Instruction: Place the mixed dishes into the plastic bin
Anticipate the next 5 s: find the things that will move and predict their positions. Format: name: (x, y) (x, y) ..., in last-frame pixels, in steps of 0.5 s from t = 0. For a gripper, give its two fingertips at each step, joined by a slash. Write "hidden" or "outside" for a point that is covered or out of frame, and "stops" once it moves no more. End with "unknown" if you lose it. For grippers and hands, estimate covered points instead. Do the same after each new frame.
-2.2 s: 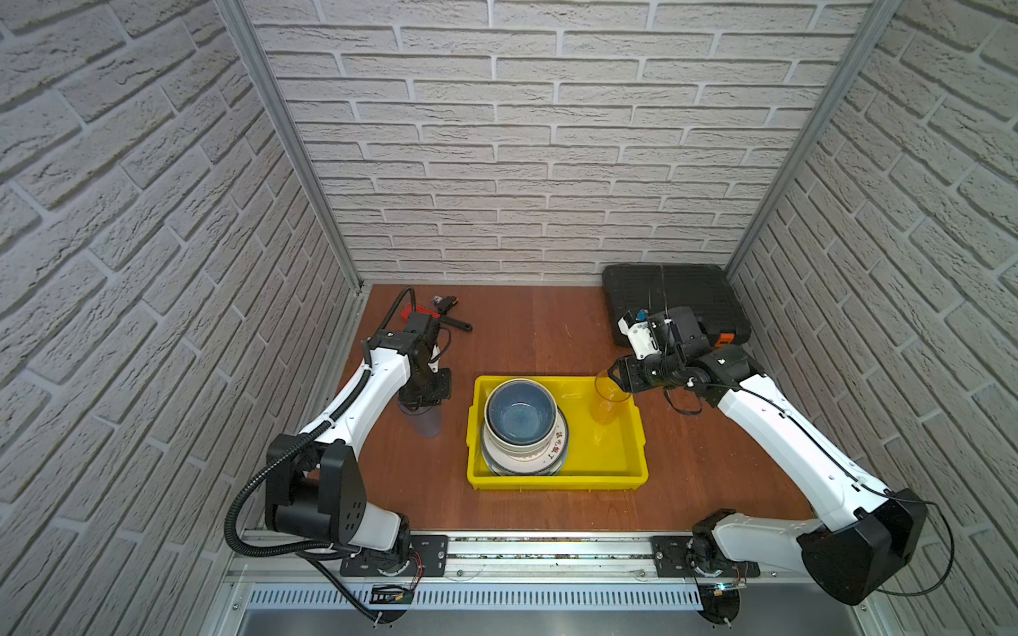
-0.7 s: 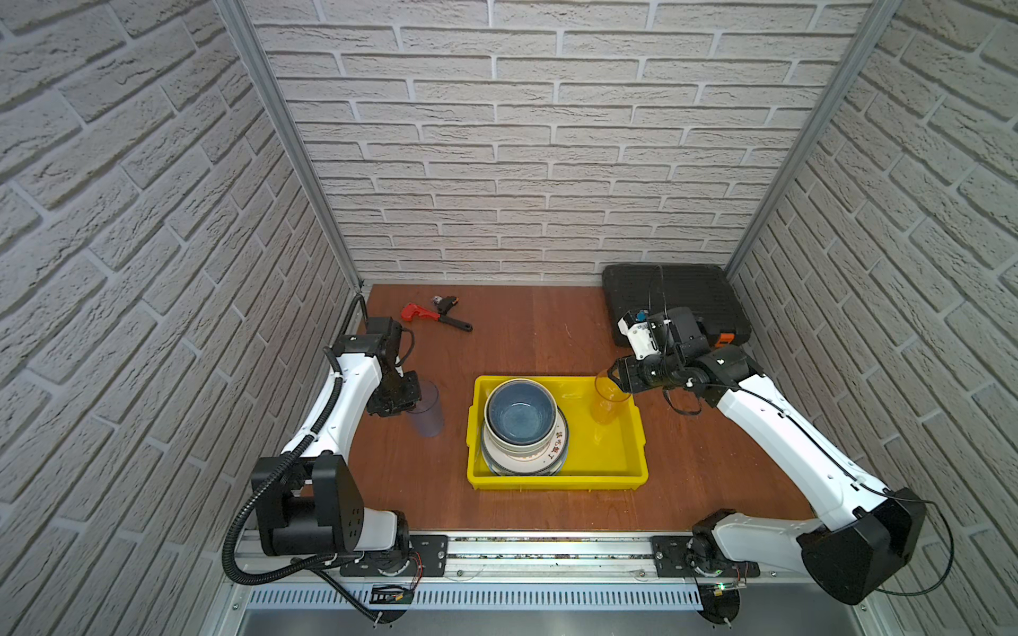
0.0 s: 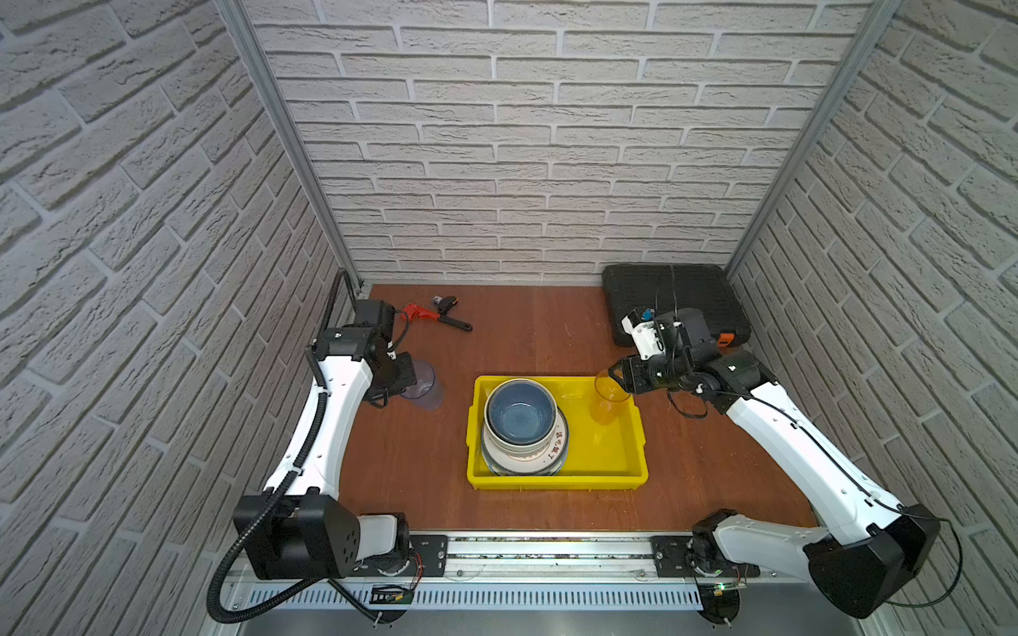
translucent grey cup: (420, 383) (428, 348) (466, 340) (527, 342) (566, 342) (584, 352) hidden hidden hidden hidden (587, 361)
robot's left gripper: (399, 388)/(401, 387) (410, 352)/(412, 351) (445, 338)/(447, 338) (505, 331)/(506, 331) (544, 333)/(546, 334) (559, 336)/(561, 336) (566, 339)/(568, 340) (571, 339)/(573, 339) (576, 341)/(578, 341) (579, 341)/(585, 343) (577, 341)/(587, 343)
robot's right gripper: (610, 370)/(626, 366) (603, 366)/(618, 361) (597, 364)/(612, 359) (589, 360)/(603, 354) (582, 354)/(596, 347) (585, 347)/(599, 342) (588, 344)/(602, 340) (592, 343)/(602, 341) (598, 345)/(605, 343) (600, 346)/(605, 345) (600, 351)/(601, 351)

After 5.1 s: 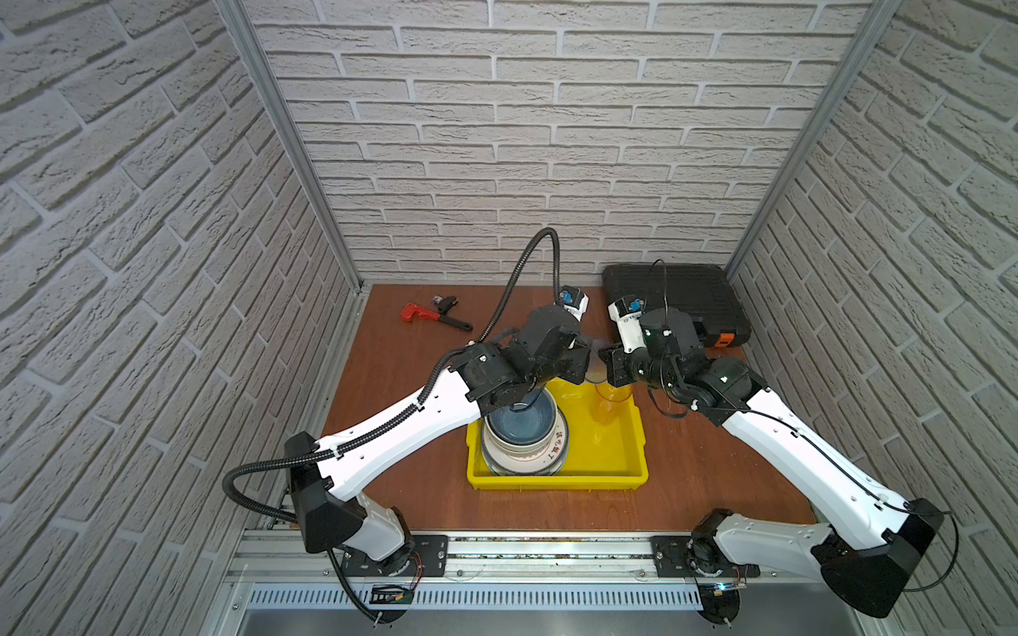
translucent grey cup: (587, 361) (581, 361) (590, 372) (604, 396) (615, 426) (621, 443) stops
robot's left gripper: (575, 342)/(586, 345) (548, 350)/(566, 353) (492, 354)/(525, 358) (434, 376)/(473, 373) (403, 380)/(450, 375) (386, 381)/(434, 374) (377, 384)/(426, 376) (371, 387)/(421, 378) (370, 388)/(420, 380) (370, 387)/(420, 381) (375, 376)/(425, 372)
robot's right gripper: (599, 352)/(601, 351) (599, 351)/(601, 351) (610, 363)/(612, 362) (625, 393)/(627, 392) (632, 413)/(634, 413) (640, 434)/(642, 434) (641, 438)/(643, 438) (639, 441)/(641, 440) (635, 443)/(641, 441) (630, 439)/(644, 435) (626, 411)/(653, 404)

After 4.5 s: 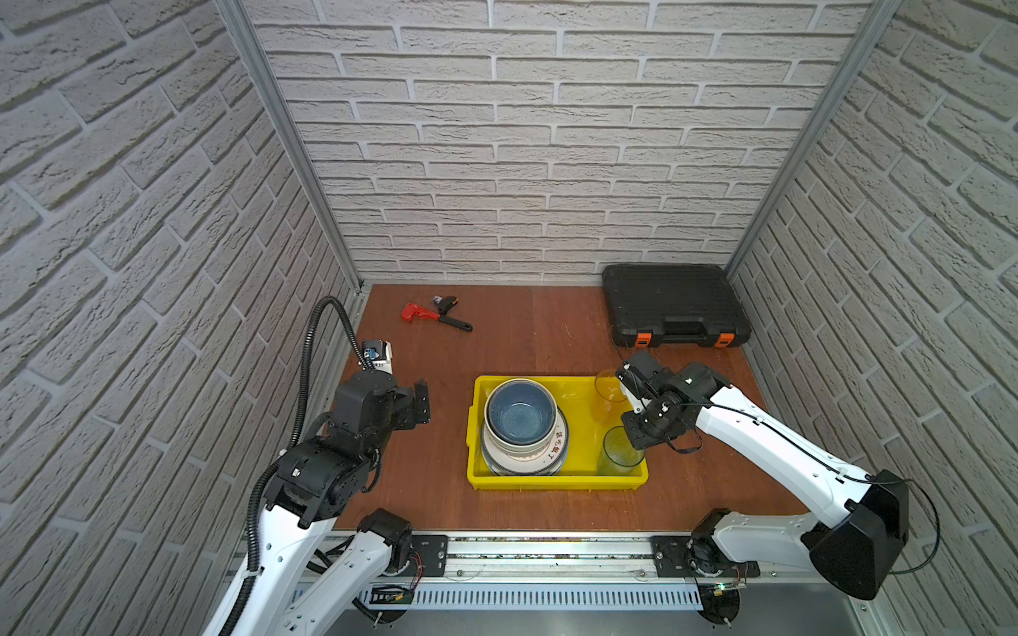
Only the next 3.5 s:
robot's left gripper: (370, 387)/(420, 381) (376, 375)/(426, 371) (374, 356)/(423, 349) (363, 369)/(406, 357) (371, 385)/(410, 375) (378, 382)/(415, 373) stops
robot's right gripper: (630, 437)/(644, 433) (626, 408)/(653, 400) (640, 362)/(684, 355) (655, 354)/(697, 353) (659, 364)/(698, 369) (655, 365)/(692, 371) (639, 368)/(675, 368) (638, 369)/(673, 368)

